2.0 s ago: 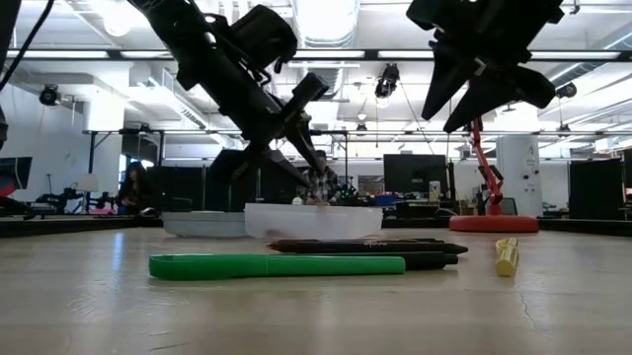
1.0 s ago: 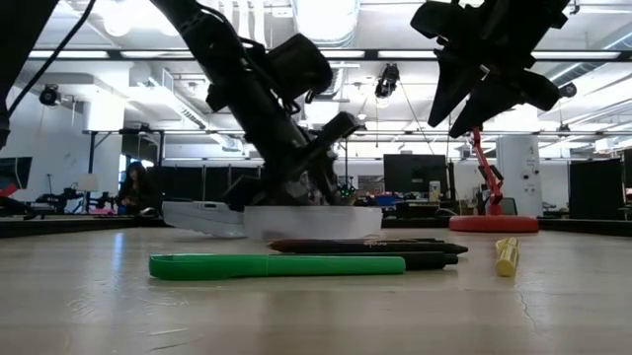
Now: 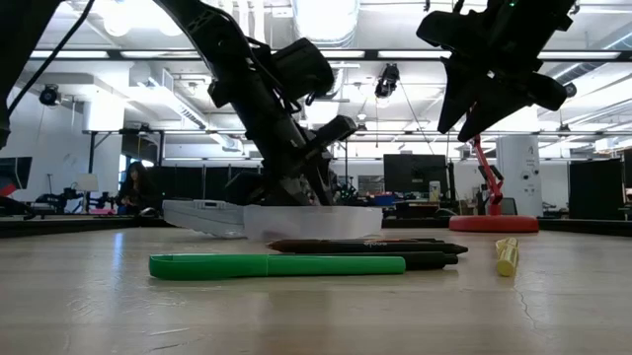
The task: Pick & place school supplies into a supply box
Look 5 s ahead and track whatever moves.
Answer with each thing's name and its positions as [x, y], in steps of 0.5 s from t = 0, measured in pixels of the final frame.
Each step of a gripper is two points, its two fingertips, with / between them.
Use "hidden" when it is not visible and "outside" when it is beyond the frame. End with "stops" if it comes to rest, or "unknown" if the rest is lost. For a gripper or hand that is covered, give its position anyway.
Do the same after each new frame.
yellow marker: [507, 256] [507, 256] [507, 256] [507, 256] [507, 256] [493, 255] [471, 253] [467, 249] [438, 214] [409, 179] [365, 177]
plain black pen: [348, 260] [348, 260] [348, 260] [348, 260] [348, 260] [348, 260] [348, 260] [345, 260] [327, 260] [308, 260] [298, 259]
robot's left gripper: [320, 221]/[330, 215] [331, 209]/[333, 208] [308, 221]/[316, 218] [344, 151]/[354, 143] [344, 122]/[356, 112] [341, 114]/[355, 101] [299, 89]/[312, 75] [244, 96]/[254, 80] [245, 93]/[255, 76] [237, 104]/[248, 89] [223, 98]/[235, 81]
robot's right gripper: [442, 133]/[459, 140] [443, 134]/[460, 141] [446, 137]/[463, 143] [497, 143]/[495, 148] [581, 238]/[526, 226] [581, 240]/[513, 232] [542, 236]/[488, 228] [497, 264]/[457, 255] [502, 265]/[485, 262] [459, 167]/[457, 167] [357, 173]/[356, 172]

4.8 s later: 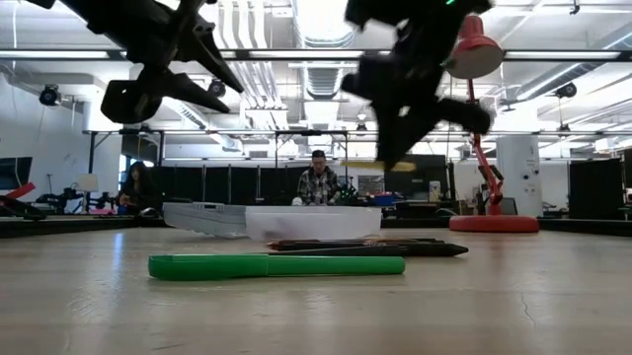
yellow marker: [378, 165] [338, 200] hidden hidden hidden hidden hidden hidden hidden hidden hidden
green pen: [276, 266] [276, 266] [276, 266] [276, 266] [276, 266] [271, 264] [264, 261] [263, 260] [268, 258] hidden hidden
plain black pen: [298, 259] [298, 259] [298, 259] [298, 259] [298, 259] [306, 258] [317, 255] [323, 255] stops
robot's left gripper: [229, 107]/[240, 91] [214, 81]/[225, 63] [199, 85]/[204, 63] [233, 106]/[226, 83] [271, 210]/[261, 204] [250, 260]/[241, 265] [256, 231]/[250, 235] [225, 266]/[214, 274] [233, 263]/[231, 264] [303, 117]/[305, 115] [309, 164]/[309, 164]
robot's right gripper: [384, 168]/[383, 167] [347, 196]/[339, 192] [360, 148]/[352, 143] [428, 139]/[421, 140] [483, 152]/[477, 151] [482, 150]/[478, 150] [478, 149]/[475, 148] [480, 150]/[477, 149] [480, 144]/[478, 143] [497, 113]/[514, 119] [498, 121]/[517, 127]

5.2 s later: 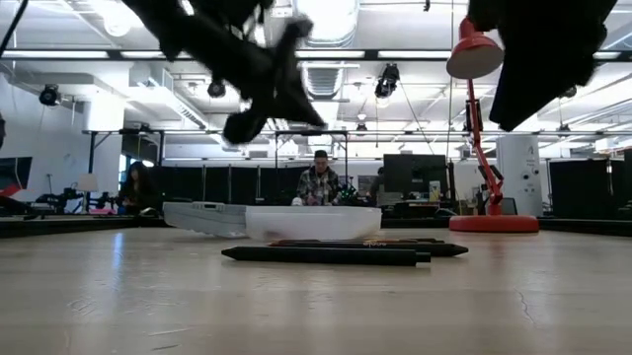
dark slim pen: [371, 243] [371, 243] [371, 243] [372, 243] [376, 241] [377, 220] [324, 174] hidden hidden hidden hidden
robot's left gripper: [323, 126]/[323, 126] [277, 87]/[277, 87] [255, 117]/[255, 117] [249, 127]/[249, 127] [248, 128]/[248, 128] [231, 124]/[231, 124] [205, 81]/[205, 81] [198, 89]/[198, 89] [199, 106]/[199, 106] [269, 183]/[257, 180] [313, 211]/[304, 212]
robot's right gripper: [495, 123]/[504, 130] [467, 196]/[456, 192] [412, 214]/[407, 214] [382, 228]/[376, 226] [377, 264]/[373, 260] [379, 193]/[379, 193] [320, 175]/[323, 178] [302, 165]/[316, 176] [414, 141]/[422, 147] [505, 146]/[504, 149] [615, 161]/[607, 164]

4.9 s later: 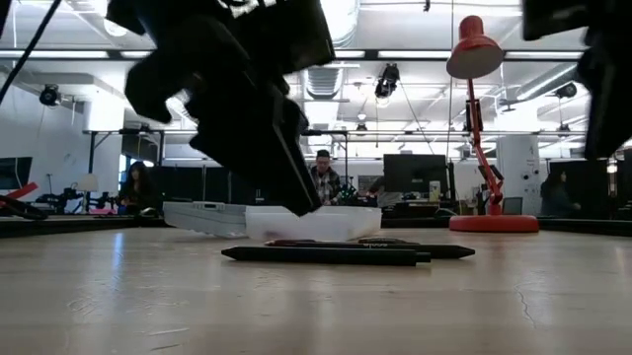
plain black pen: [326, 255] [326, 255] [325, 255] [319, 228] [312, 130] [316, 160] hidden hidden hidden hidden hidden
brown click pen: [342, 246] [342, 246] [342, 246] [342, 246] [342, 246] [342, 246] [342, 246] [342, 246] [342, 246] [332, 246] [317, 246]
robot's left gripper: [312, 203]/[304, 205] [294, 230]/[281, 233] [296, 266]/[286, 273] [282, 254]/[281, 254] [316, 119]/[317, 118] [310, 186]/[312, 185] [305, 185]/[320, 176] [313, 141]/[326, 128] [268, 154]/[282, 141] [235, 164]/[247, 155] [184, 163]/[195, 151]
robot's right gripper: [594, 156]/[587, 159] outside [630, 170]/[627, 171] outside [578, 139]/[608, 144] [567, 144]/[596, 148] [569, 148]/[597, 151] [529, 164]/[520, 172] [491, 231]/[479, 230] [454, 254]/[448, 257] [400, 275]/[400, 275]

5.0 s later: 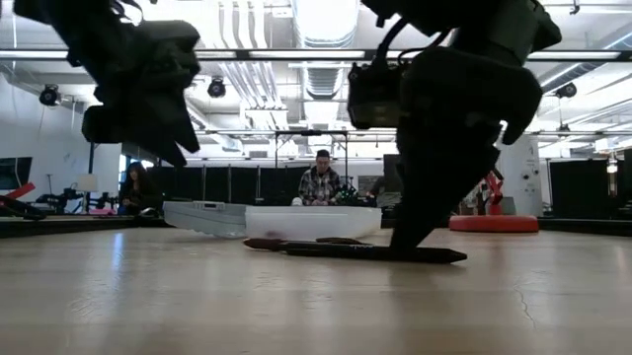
black pen with white logo: [371, 252] [373, 253] [349, 191] [334, 153] hidden hidden hidden hidden hidden hidden hidden
brown click pen: [317, 246] [309, 247] [309, 247] [309, 247] [309, 247] [309, 247] [307, 247] [302, 248] [289, 250] [296, 227] [310, 172]
robot's left gripper: [184, 163]/[195, 151] [197, 141]/[207, 128] [204, 140]/[215, 127] [211, 128]/[222, 114] [215, 123]/[225, 108] [249, 141]/[237, 136] [294, 210]/[276, 214] [308, 224]/[292, 231] [295, 251]/[279, 256] [282, 248]/[281, 248] [355, 140]/[357, 138]
robot's right gripper: [400, 275]/[400, 275] [419, 276]/[419, 276] [399, 171]/[399, 172] [322, 179]/[323, 181] [294, 155]/[314, 173] [404, 111]/[411, 126] [535, 94]/[535, 113] [583, 117]/[585, 134] [582, 118]/[584, 134] [582, 119]/[584, 135] [546, 127]/[574, 140]

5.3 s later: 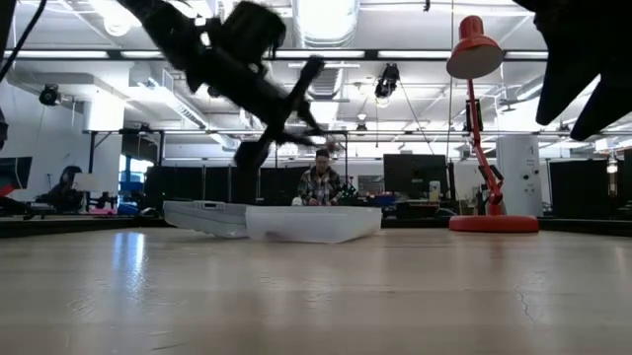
translucent supply box with hinged lid: [273, 222] [273, 222] [273, 222] [273, 222] [273, 222] [273, 222] [287, 222] [301, 222] [305, 223] [305, 223] [315, 220]
robot's left gripper: [335, 144]/[336, 142] [315, 181]/[321, 175] [299, 153]/[312, 141] [207, 158]/[222, 152] [192, 184]/[193, 184] [185, 214]/[186, 214] [209, 229]/[209, 229] [242, 192]/[242, 192] [216, 215]/[216, 215] [226, 219]/[226, 219] [245, 219]/[245, 219]
robot's right gripper: [544, 125]/[576, 138] [537, 129]/[567, 140] [535, 129]/[565, 141] [458, 138]/[484, 150] [425, 140]/[444, 150] [420, 164]/[433, 169] [424, 194]/[433, 198] [421, 195]/[430, 198] [431, 203]/[439, 206] [422, 203]/[431, 207] [419, 226]/[428, 229]

